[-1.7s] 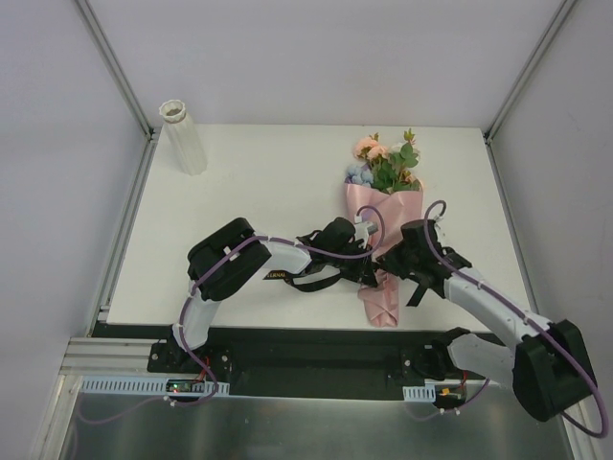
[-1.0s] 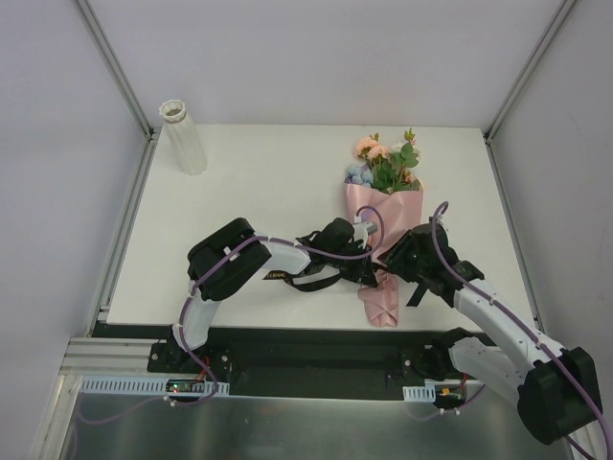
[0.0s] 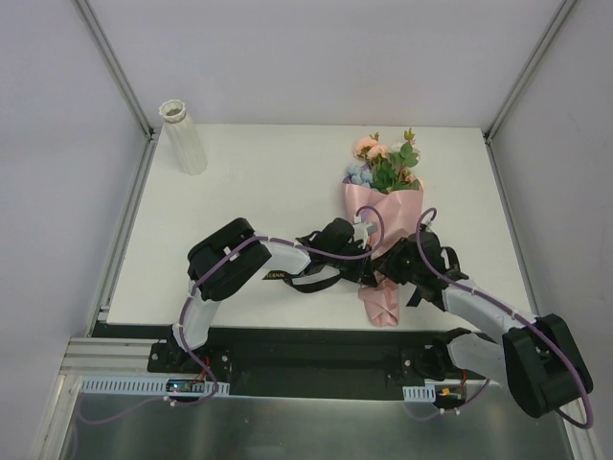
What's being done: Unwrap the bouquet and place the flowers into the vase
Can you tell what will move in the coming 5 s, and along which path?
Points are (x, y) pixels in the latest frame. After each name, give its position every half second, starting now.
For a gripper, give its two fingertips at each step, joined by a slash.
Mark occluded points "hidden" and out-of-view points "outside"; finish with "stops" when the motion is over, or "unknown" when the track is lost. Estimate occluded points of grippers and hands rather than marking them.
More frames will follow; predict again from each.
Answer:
robot's left gripper: (375, 285)/(376, 285) (375, 284)/(376, 285) (370, 279)/(379, 282) (370, 263)/(379, 266) (369, 261)/(372, 263) (370, 259)/(370, 259) (370, 265)/(370, 265) (370, 263)/(370, 263) (368, 262)/(369, 262) (373, 262)/(373, 263) (376, 263)/(377, 263)
robot's right gripper: (372, 261)/(376, 265) (378, 235)/(382, 239) (393, 257)/(405, 261) (388, 267)/(401, 271) (380, 267)/(394, 266) (379, 266)/(392, 264) (378, 260)/(384, 260) (374, 264)/(385, 263) (386, 261)/(386, 261) (380, 267)/(386, 266) (383, 271)/(388, 276)

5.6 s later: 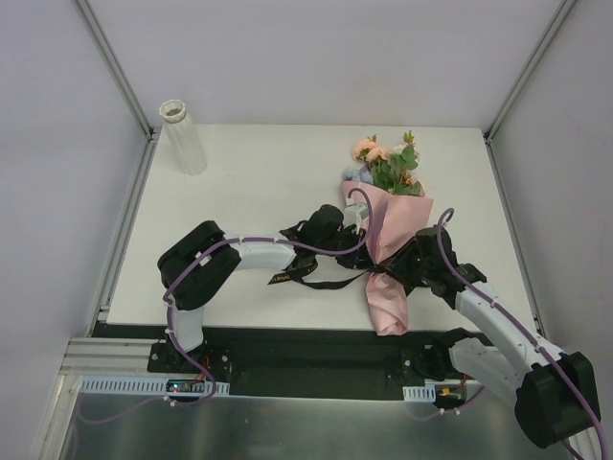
black ribbon with gold lettering: (347, 276) (347, 276) (352, 274) (369, 271) stops
robot's left gripper: (375, 266)/(375, 266) (369, 263)/(370, 264) (361, 263)/(361, 263) (356, 261)/(356, 261) (349, 264)/(358, 268) (359, 260)/(366, 265) (375, 253)/(388, 269) (367, 262)/(374, 271) (371, 266)/(372, 267) (371, 263)/(376, 269) (372, 256)/(375, 259)
robot's right gripper: (381, 263)/(388, 271) (386, 270)/(386, 270) (397, 273)/(397, 273) (417, 260)/(417, 260) (402, 267)/(410, 270) (378, 267)/(391, 271) (397, 274)/(410, 283) (393, 271)/(404, 281) (394, 268)/(407, 278) (401, 272)/(401, 272) (404, 267)/(404, 267)

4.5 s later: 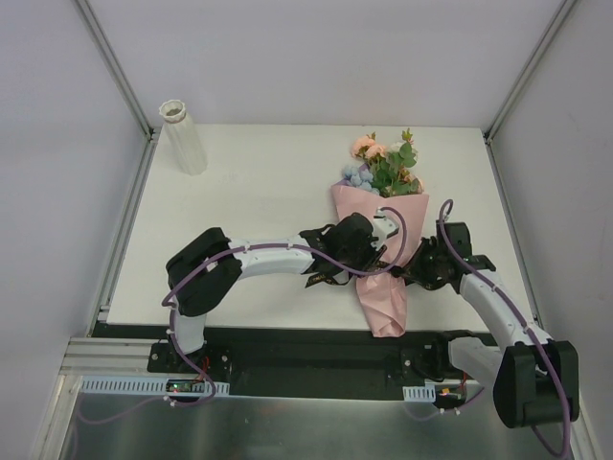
black ribbon with gold lettering: (371, 273) (369, 273) (367, 272) (366, 272) (366, 272) (364, 274) (363, 272) (362, 271) (364, 267) (383, 241) (444, 175)
robot's left gripper: (371, 264)/(375, 269) (372, 257)/(375, 260) (373, 251)/(378, 254) (367, 260)/(373, 264) (375, 246)/(378, 247) (375, 253)/(376, 254) stops
robot's right gripper: (400, 272)/(401, 272) (404, 268)/(404, 268) (404, 254)/(404, 254) (393, 291)/(403, 295) (388, 262)/(401, 270) (381, 268)/(392, 280) (377, 255)/(384, 265) (378, 252)/(383, 258) (377, 244)/(377, 244) (408, 199)/(408, 199) (495, 105)/(495, 105)

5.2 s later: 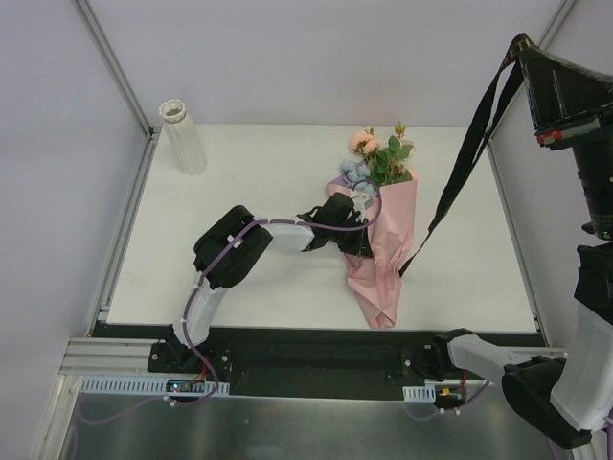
black ribbon with gold lettering: (473, 144) (405, 168) (324, 224) (317, 234) (286, 215) (195, 169) (164, 170) (169, 194) (171, 201) (173, 208) (173, 211)
pink and purple wrapping paper: (374, 245) (374, 246) (373, 246) (373, 246) (373, 246) (373, 246) (373, 246) (374, 246) (377, 246) (379, 246) (386, 250)
robot's left gripper: (372, 255)/(372, 255) (353, 240)/(359, 242) (286, 232)/(305, 249) (286, 222)/(312, 234) (291, 197)/(291, 197) (139, 110)/(140, 110) (165, 146)/(165, 146) (142, 188)/(169, 169) (149, 202)/(176, 181) (231, 227)/(253, 217) (305, 253)/(325, 254)
robot's right gripper: (524, 43)/(524, 43) (351, 59)/(351, 59) (294, 147)/(294, 147) (283, 158)/(283, 158) (301, 162)/(313, 159) (339, 222)/(372, 214) (344, 235)/(377, 225) (345, 249)/(377, 238) (346, 279)/(375, 261) (348, 269)/(373, 250) (436, 246)/(472, 255)

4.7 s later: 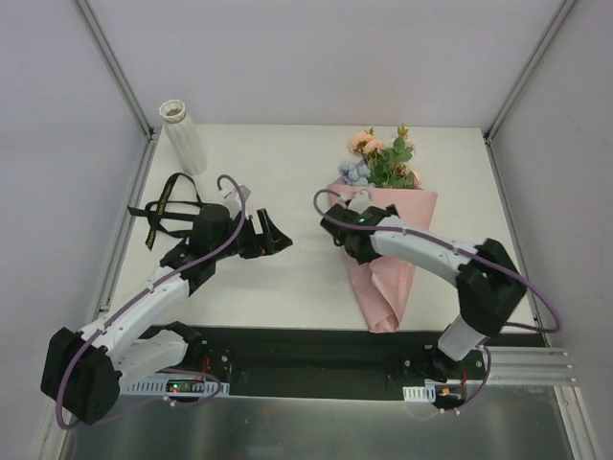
pink and purple wrapping paper: (380, 246) (391, 253) (402, 259) (404, 261) (410, 262) (384, 259) (372, 257) (372, 257) (368, 266) stops
robot's left gripper: (271, 243)/(291, 241) (325, 257)/(345, 261) (315, 258)/(336, 264) (300, 260)/(320, 269) (286, 258)/(305, 269) (241, 248)/(258, 263) (287, 249)/(315, 256) (283, 265)/(311, 270) (273, 260)/(300, 263) (277, 267)/(304, 269) (285, 275)/(310, 276)
robot's right gripper: (378, 251)/(408, 238) (465, 249)/(499, 271) (395, 239)/(420, 255) (391, 244)/(414, 260) (316, 246)/(339, 242) (284, 267)/(309, 255) (358, 252)/(385, 252) (337, 285)/(359, 283) (344, 351)/(363, 340) (336, 347)/(357, 335) (375, 264)/(405, 272)

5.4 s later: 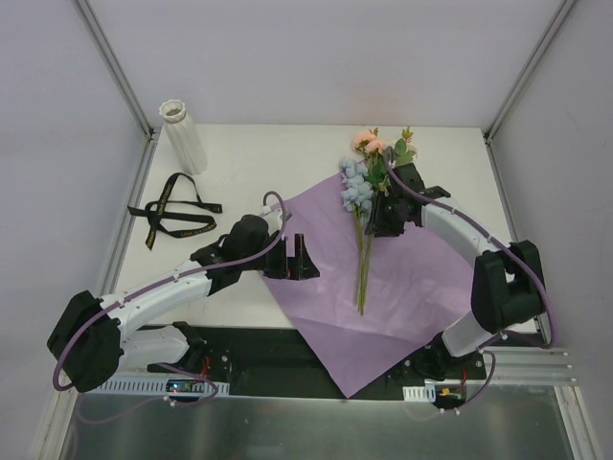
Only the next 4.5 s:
white rose stem with green leaves: (388, 195) (388, 195) (388, 195) (385, 191) (352, 123) (318, 118) (287, 136) (256, 154) (184, 87) (120, 24)
robot's left gripper: (296, 271)/(319, 273) (295, 268)/(317, 272) (294, 269)/(316, 272) (294, 270)/(316, 273) (289, 255)/(309, 258) (278, 221)/(293, 222) (286, 213)/(291, 212) (281, 184)/(282, 184) (188, 44)/(189, 44) (101, 7)/(102, 7)
robot's right gripper: (367, 232)/(375, 234) (361, 229)/(368, 231) (365, 227)/(373, 229) (370, 229)/(370, 229) (375, 190)/(375, 190) (318, 246)/(318, 246) (314, 251)/(314, 250) (313, 251)/(337, 230) (333, 237)/(364, 223) (329, 243)/(359, 230)

